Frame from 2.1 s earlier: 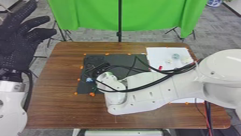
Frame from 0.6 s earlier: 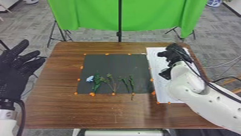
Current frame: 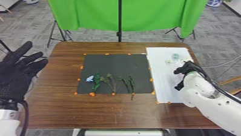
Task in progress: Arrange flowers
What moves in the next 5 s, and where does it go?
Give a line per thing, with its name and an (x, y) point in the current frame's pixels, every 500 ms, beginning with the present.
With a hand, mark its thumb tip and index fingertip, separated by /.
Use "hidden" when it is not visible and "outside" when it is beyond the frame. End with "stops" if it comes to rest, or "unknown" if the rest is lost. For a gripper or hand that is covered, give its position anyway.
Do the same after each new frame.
pink rose head: (180, 79) hidden hidden (154, 67) hidden hidden (93, 59) (95, 64) (97, 70) (98, 72) (99, 75)
left robot hand: (10, 53)/(30, 43) (11, 53)/(32, 43) (11, 53)/(32, 43) (11, 51)/(32, 40) (15, 40)/(36, 29) (18, 34)/(39, 21) (19, 33)/(41, 20) (21, 32)/(43, 20) (21, 32)/(43, 20) (19, 35)/(40, 23) (17, 37)/(38, 26)
right robot hand: (176, 88)/(175, 72) (177, 88)/(180, 75) (172, 87)/(175, 72) (151, 74)/(149, 57) (120, 66)/(113, 53) (102, 64)/(95, 54) (97, 66)/(90, 58) (99, 69)/(92, 61) (101, 73)/(95, 66) (103, 76)/(97, 68) (104, 79)/(99, 70)

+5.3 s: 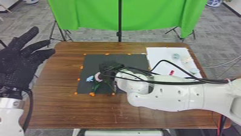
left robot hand: (16, 39)/(37, 28) (16, 38)/(37, 28) (18, 38)/(38, 28) (15, 43)/(35, 33) (8, 52)/(27, 42) (2, 61)/(20, 50) (4, 62)/(23, 51) (5, 61)/(24, 50) stops
right robot hand: (105, 80)/(100, 72) (105, 81)/(100, 73) (106, 81)/(101, 73) (122, 79)/(118, 67) (146, 74)/(144, 58) (171, 70)/(171, 49) (182, 77)/(184, 61) (187, 84)/(189, 71) (185, 85)/(188, 71) (173, 80)/(175, 64) (147, 79)/(145, 63)

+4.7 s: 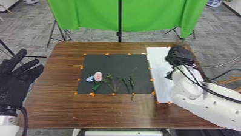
left robot hand: (6, 60)/(24, 50) (6, 58)/(24, 48) (7, 56)/(25, 46) (9, 53)/(28, 43) (10, 51)/(29, 42) (11, 51)/(29, 42) (11, 53)/(29, 43) (10, 56)/(29, 46) (11, 57)/(30, 47) (13, 57)/(31, 47) (14, 56)/(32, 47)
right robot hand: (166, 77)/(166, 59) (135, 80)/(131, 65) (114, 83)/(107, 71) (110, 85)/(104, 75) (110, 85)/(104, 76) (110, 85)/(104, 76) (111, 84)/(104, 74) (125, 75)/(117, 62) (151, 66)/(145, 52) (172, 74)/(169, 61) (169, 78)/(166, 66)

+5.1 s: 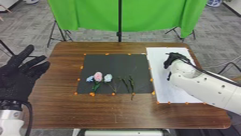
right robot hand: (168, 79)/(165, 67) (171, 79)/(169, 66) (167, 76)/(166, 62) (148, 80)/(146, 67) (130, 84)/(126, 72) (118, 87)/(114, 76) (119, 88)/(114, 77) (119, 89)/(114, 78) (124, 86)/(118, 73) (135, 77)/(129, 62) (147, 68)/(140, 51)

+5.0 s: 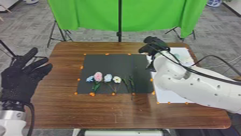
large cream flower head: (186, 60) hidden hidden hidden hidden hidden (132, 56) (125, 69) (125, 73) (126, 74) hidden
left robot hand: (19, 58)/(36, 49) (19, 58)/(37, 49) (20, 58)/(37, 49) (19, 58)/(37, 49) (19, 59)/(36, 50) (19, 58)/(36, 49) (20, 55)/(38, 46) (21, 53)/(38, 43) stops
right robot hand: (147, 68)/(140, 51) (184, 72)/(183, 59) (188, 73)/(186, 65) (188, 74)/(185, 68) (185, 78)/(182, 67) (166, 76)/(162, 62) (137, 70)/(131, 56) (128, 81)/(122, 68) (129, 85)/(123, 72) stops

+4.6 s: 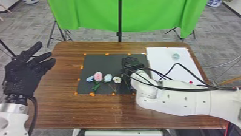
left robot hand: (23, 53)/(40, 43) (22, 53)/(40, 44) (23, 54)/(40, 45) (25, 54)/(42, 46) (25, 55)/(42, 46) (23, 56)/(41, 47) (22, 57)/(39, 47) (22, 57)/(39, 47) (22, 56)/(39, 47) (20, 56)/(38, 46) (19, 56)/(37, 47)
right robot hand: (128, 86)/(123, 74) (128, 86)/(122, 74) (128, 86)/(122, 74) (129, 87)/(123, 74) (129, 84)/(120, 71) (136, 76)/(128, 60) (156, 67)/(149, 50) (172, 69)/(168, 56) (178, 74)/(174, 63) (178, 71)/(173, 62) (177, 74)/(172, 63)

